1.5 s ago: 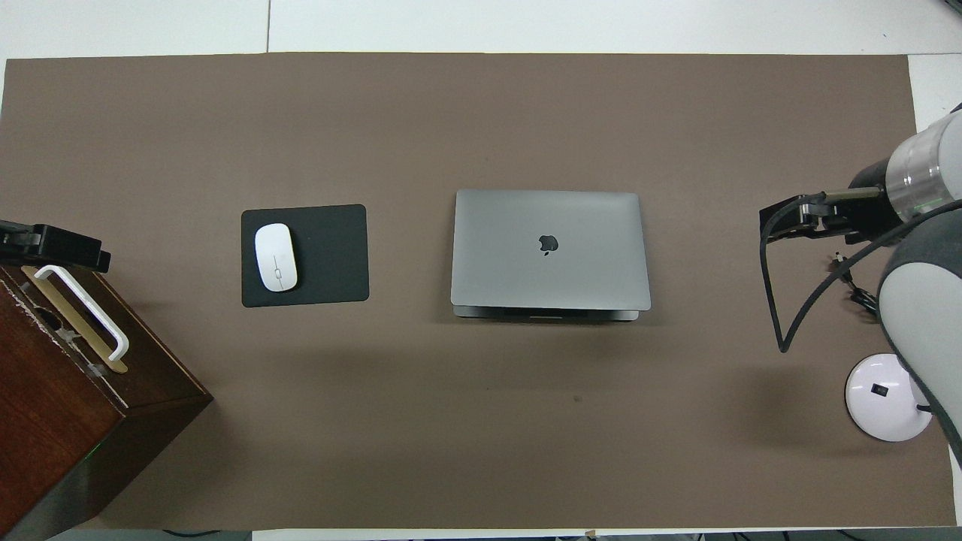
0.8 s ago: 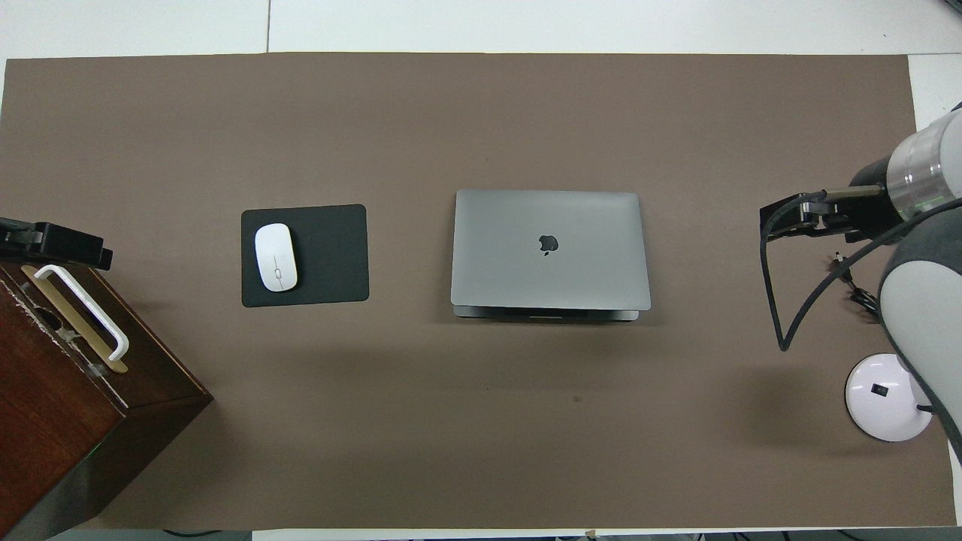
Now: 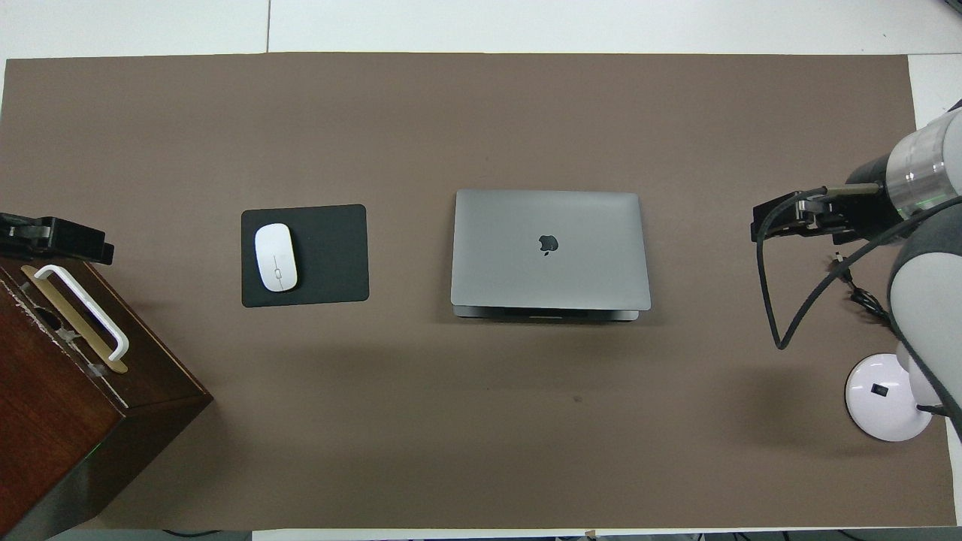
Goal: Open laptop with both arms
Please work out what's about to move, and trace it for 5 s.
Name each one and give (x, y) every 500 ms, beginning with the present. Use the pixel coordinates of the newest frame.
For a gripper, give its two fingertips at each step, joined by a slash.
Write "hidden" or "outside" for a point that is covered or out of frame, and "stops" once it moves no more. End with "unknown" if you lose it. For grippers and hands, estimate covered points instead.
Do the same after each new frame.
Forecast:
robot's left gripper: (103, 253)/(23, 251) (78, 253)/(68, 253) (96, 231)/(95, 231) (176, 242)/(175, 242) (273, 272)/(272, 272) (340, 290)/(340, 290) (409, 305)/(409, 305) (430, 313)/(430, 313) (450, 309)/(450, 309) (458, 301)/(458, 300) (464, 293)/(464, 292)
robot's right gripper: (834, 234)/(758, 232) (801, 240)/(728, 228) (745, 254)/(685, 214) (670, 273)/(634, 212) (602, 292)/(582, 230) (572, 305)/(558, 248) (558, 310)/(546, 256) (551, 309)/(540, 256) (534, 320)/(523, 267) stops

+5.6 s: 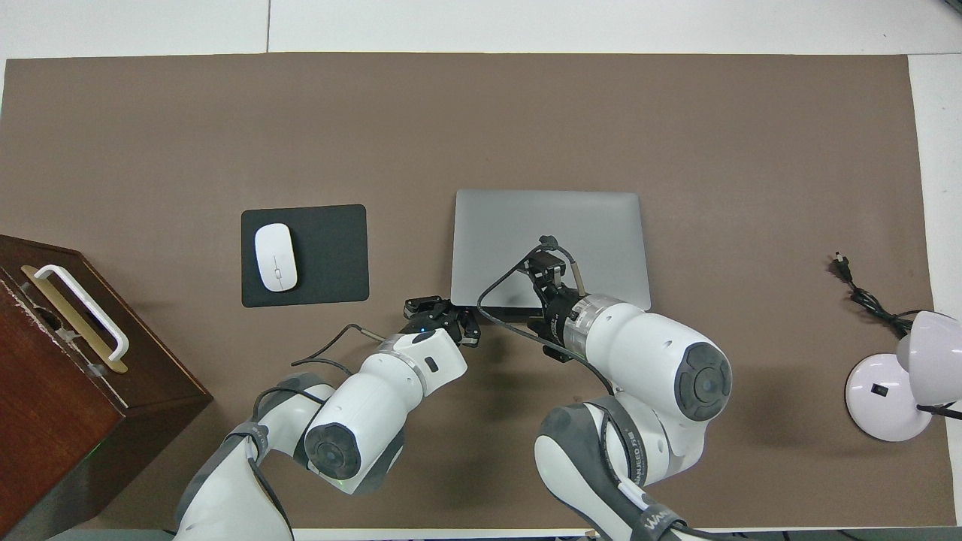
silver laptop: (550, 255) (550, 255) (551, 255) (551, 254) (552, 253) (552, 249) (552, 243) (553, 232) stops
robot's right gripper: (533, 320)/(523, 268) (536, 318)/(524, 267) (542, 303)/(528, 254) (543, 278)/(530, 228) (545, 240)/(534, 186) (566, 192)/(556, 130) (572, 175)/(561, 113) (579, 153)/(569, 90) (585, 140)/(576, 78) (575, 152)/(559, 90) (616, 181)/(583, 120)

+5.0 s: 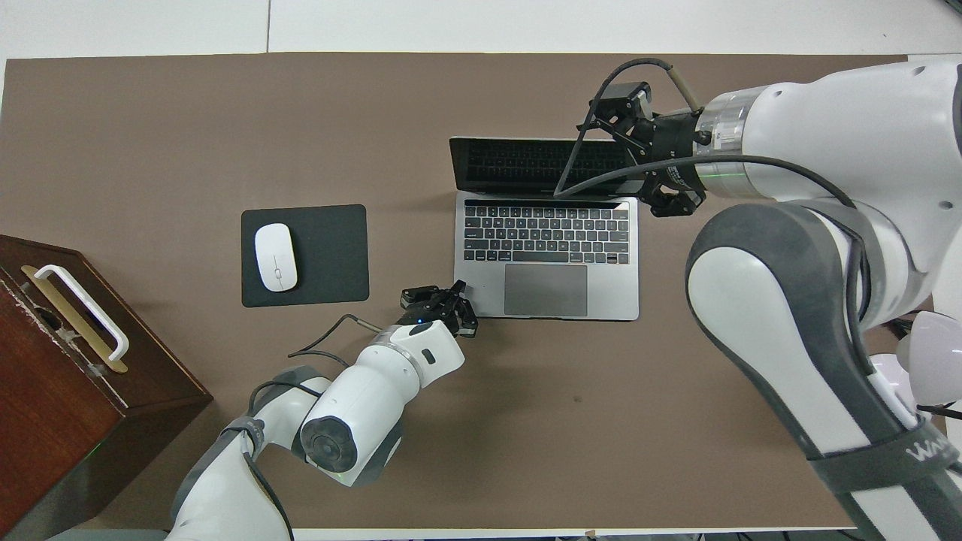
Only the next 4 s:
robot's left gripper: (462, 282)/(461, 282) (450, 255)/(450, 255) (412, 253)/(411, 253) (352, 265)/(333, 259) (274, 284)/(203, 266) (171, 279)/(95, 274) (107, 281)/(18, 285) (113, 287)/(26, 291) unknown
robot's right gripper: (620, 185)/(584, 125) (705, 226)/(641, 199) (799, 231)/(727, 232) (847, 252)/(772, 253) (892, 249)/(813, 246) (882, 230)/(804, 228) (886, 222)/(806, 222) (879, 217)/(798, 214) unknown

